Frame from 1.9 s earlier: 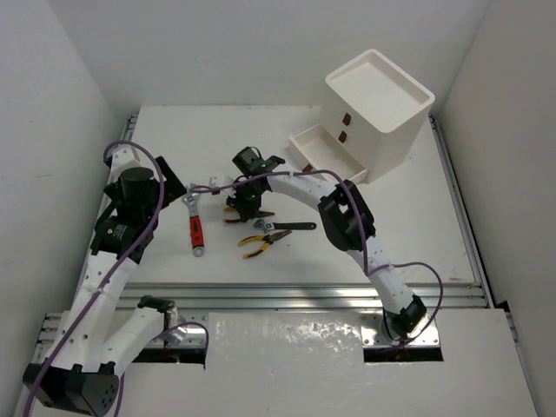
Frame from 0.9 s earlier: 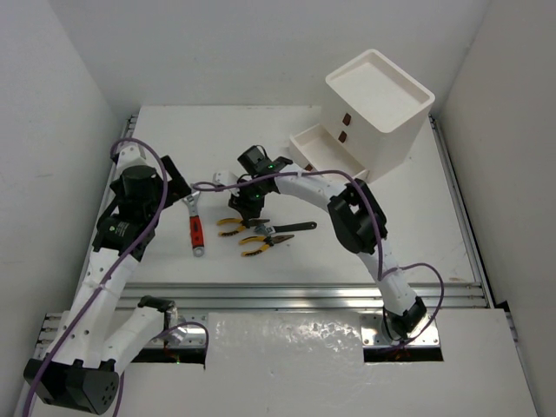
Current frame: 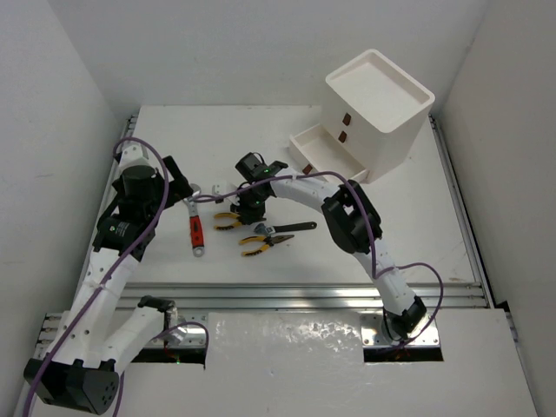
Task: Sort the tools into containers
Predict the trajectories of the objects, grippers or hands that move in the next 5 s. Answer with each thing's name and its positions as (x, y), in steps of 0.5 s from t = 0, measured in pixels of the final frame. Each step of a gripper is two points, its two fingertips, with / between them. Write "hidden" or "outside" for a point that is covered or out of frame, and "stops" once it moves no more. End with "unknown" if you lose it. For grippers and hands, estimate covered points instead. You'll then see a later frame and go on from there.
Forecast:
yellow-handled pliers: (237, 220) (235, 216) (248, 194) (263, 189) (287, 162) (328, 156) stops
robot's right gripper: (248, 223)/(248, 219) (247, 220)/(247, 216) (256, 199)/(257, 195) (269, 194)/(270, 190) (288, 165)/(291, 162) (323, 145)/(341, 129) (270, 195)/(284, 172) (270, 261)/(273, 240) (267, 255)/(270, 238) (267, 269)/(270, 252) (266, 250)/(276, 235)

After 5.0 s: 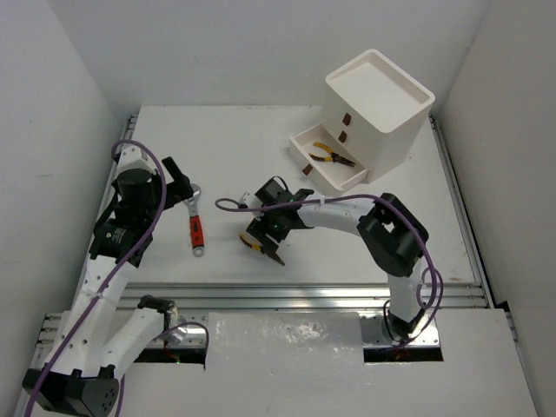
yellow-handled pliers: (261, 247) (260, 247) (260, 247) (273, 214) (290, 182) (325, 162) (330, 158) (333, 155) hidden hidden hidden
white drawer with brown handle: (328, 162) (328, 162) (328, 162) (328, 162) (328, 162) (328, 162) (329, 161) (333, 159) (337, 155) (341, 153) (342, 152)
robot's right gripper: (266, 249)/(276, 234) (262, 258)/(271, 246) (264, 254)/(267, 250) (267, 252)/(271, 248) (291, 170)/(296, 166) (314, 152)/(327, 142) (288, 169)/(288, 169) (313, 174)/(313, 173) (329, 165)/(329, 164) (341, 157)/(341, 156) (337, 159)/(340, 156)

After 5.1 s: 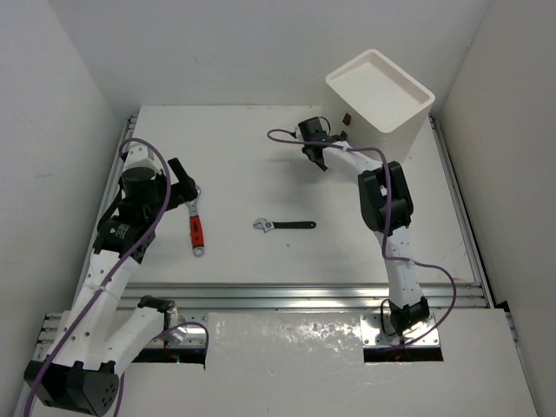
robot's left gripper: (161, 191)/(191, 181) (158, 191)/(189, 180) (159, 191)/(190, 181) (160, 191)/(191, 181) (161, 191)/(192, 181) (161, 191)/(192, 181) (164, 190)/(195, 180) (167, 191)/(197, 181) (168, 191)/(198, 182) (171, 194)/(200, 183) (184, 216)/(207, 200)
robot's right gripper: (329, 161)/(335, 155) (265, 192)/(275, 171) (275, 229)/(281, 212) (275, 227)/(275, 227) (284, 223)/(284, 222) (300, 113)/(302, 112) (359, 57)/(360, 56) (378, 64)/(380, 63) (376, 70)/(387, 66) (347, 78)/(378, 66) (301, 154)/(326, 141)

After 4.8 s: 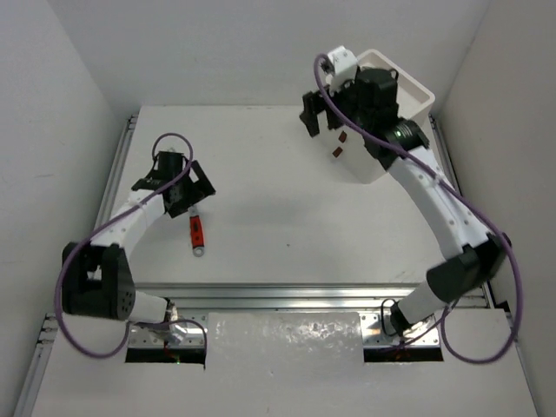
red-handled adjustable wrench: (195, 220) (195, 220) (197, 217) (199, 217) (204, 214) (225, 225) (246, 231) (256, 225) (277, 192) (308, 129) hidden
robot's left gripper: (188, 208)/(212, 193) (187, 214)/(206, 201) (192, 208)/(201, 201) (194, 207)/(204, 201) (201, 204)/(206, 202) (230, 223)/(235, 221) (241, 215)/(245, 213) (245, 211)/(249, 208) (196, 158)/(224, 144) (174, 205)/(205, 195) (176, 203)/(207, 195)
robot's right gripper: (302, 114)/(332, 97) (289, 198)/(311, 187) (285, 204)/(303, 193) (281, 204)/(297, 193) (280, 211)/(295, 201) (260, 232)/(277, 230) (245, 233)/(260, 232) (248, 236)/(248, 236) (270, 225)/(271, 224) (337, 88)/(340, 86) (363, 94)/(365, 92)

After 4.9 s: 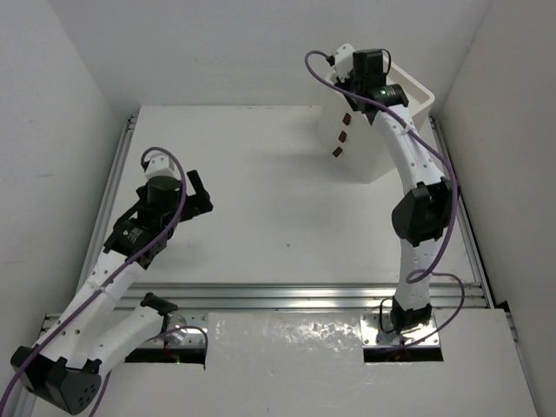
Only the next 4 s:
robot's left gripper: (175, 203)/(207, 195) (177, 204)/(209, 195) (179, 204)/(210, 196) (180, 203)/(211, 196) (181, 203)/(212, 196) (182, 203)/(213, 196) (182, 203)/(213, 196) (163, 187)/(196, 176) (123, 204)/(155, 186)
robot's right gripper: (358, 96)/(360, 94) (370, 92)/(372, 91) (367, 96)/(373, 93) (371, 94)/(374, 92) (374, 92)/(377, 90) (371, 96)/(389, 87) (367, 99)/(371, 98) (353, 150)/(387, 145) (368, 220)/(400, 218)

